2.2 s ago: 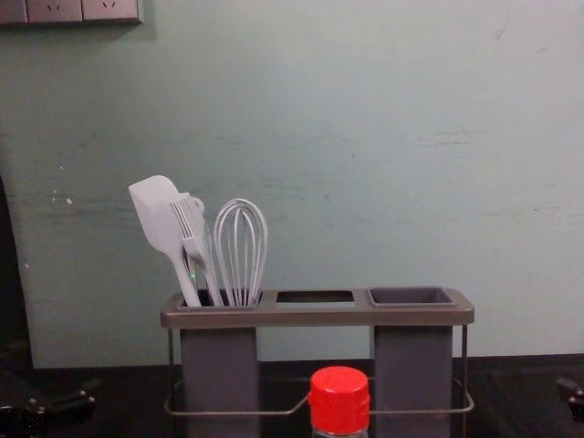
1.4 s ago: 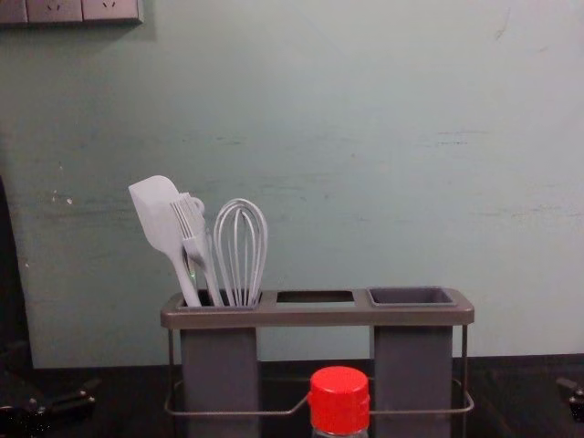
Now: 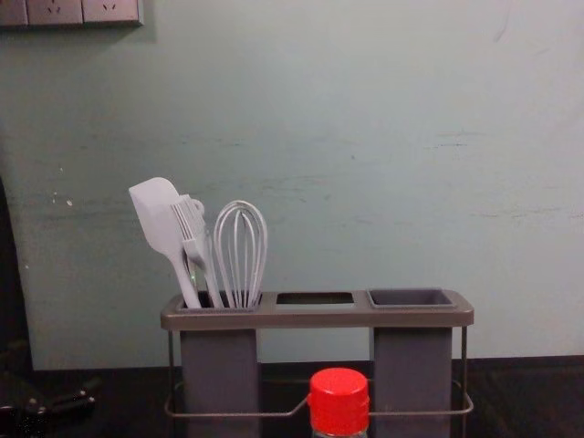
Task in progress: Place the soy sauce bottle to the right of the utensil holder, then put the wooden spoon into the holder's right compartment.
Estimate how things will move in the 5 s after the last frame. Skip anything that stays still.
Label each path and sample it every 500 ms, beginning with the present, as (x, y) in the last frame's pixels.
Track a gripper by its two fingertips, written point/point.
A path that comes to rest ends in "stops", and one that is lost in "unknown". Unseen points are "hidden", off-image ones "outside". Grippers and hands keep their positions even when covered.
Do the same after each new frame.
soy sauce bottle with red cap: (339, 412) (339, 412) (339, 412) (339, 412) (337, 413) (332, 416) (346, 416) (437, 404) (528, 392) (575, 392) (562, 383)
right gripper: outside outside (420, 436)/(442, 374) (341, 436)/(386, 385) (316, 436)/(362, 387) (318, 434)/(360, 394) (339, 424)/(375, 392) (438, 379)/(462, 353) (537, 335)/(548, 313) outside outside

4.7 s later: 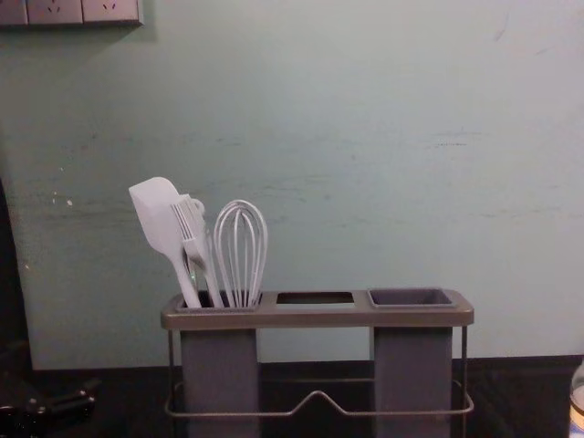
soy sauce bottle with red cap: (582, 394) (548, 375) (520, 364) (506, 368) (504, 373) (510, 374) stops
right gripper: outside outside (519, 288)/(545, 276) (503, 297)/(530, 285) (499, 305)/(526, 293) (505, 307)/(532, 295) (507, 308)/(535, 297) (500, 311)/(538, 296) (496, 313)/(544, 294) (522, 284)/(565, 271) (567, 252)/(582, 247)

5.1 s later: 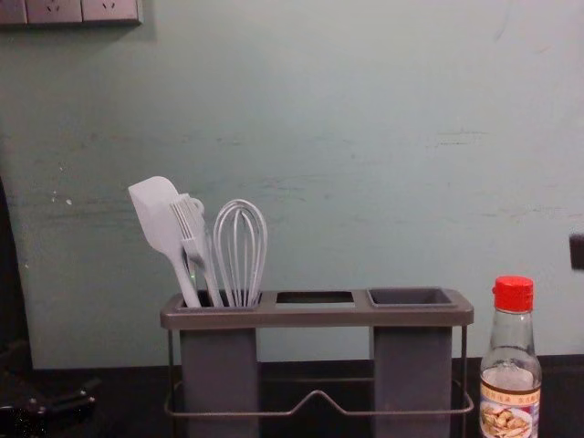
wooden spoon: hidden hidden hidden hidden hidden hidden hidden hidden hidden (490, 289) (458, 178)
right gripper: (576, 251)/(582, 246) outside outside outside outside outside outside outside outside (388, 248)/(441, 209) (371, 102)/(436, 82)

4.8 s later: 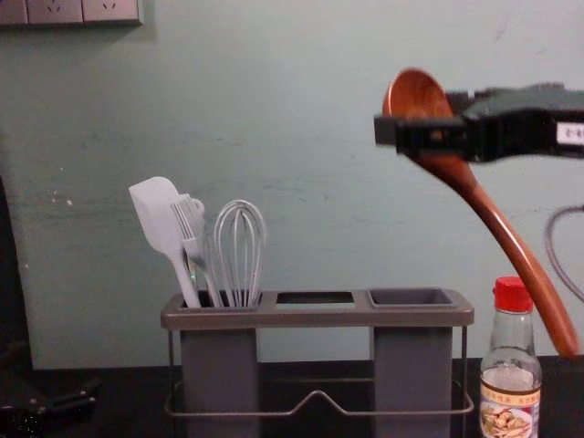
wooden spoon: (481, 203) (423, 141) (381, 146) (382, 163) (378, 184) (383, 219) (391, 251) (398, 273) (398, 284) (396, 297) (395, 310)
right gripper: (382, 130)/(445, 104) (353, 58)/(422, 49) (322, 68)/(389, 62) (323, 92)/(387, 83) (317, 116)/(381, 104) (321, 151)/(384, 138) (329, 184)/(391, 170) (338, 205)/(402, 191) (340, 206)/(406, 191) (339, 194)/(409, 177) (339, 182)/(412, 163)

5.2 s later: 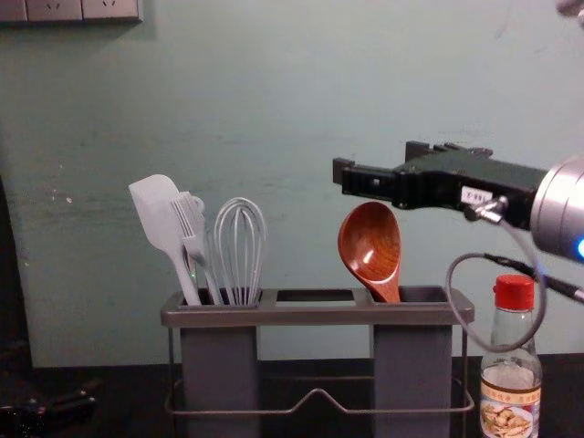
right gripper: (339, 171)/(412, 152) (386, 155)/(454, 140) (497, 228)/(551, 210) (530, 349)/(578, 326) (502, 423)/(559, 393) (501, 436)/(563, 401) (506, 429)/(566, 392) (507, 426)/(568, 388) stops

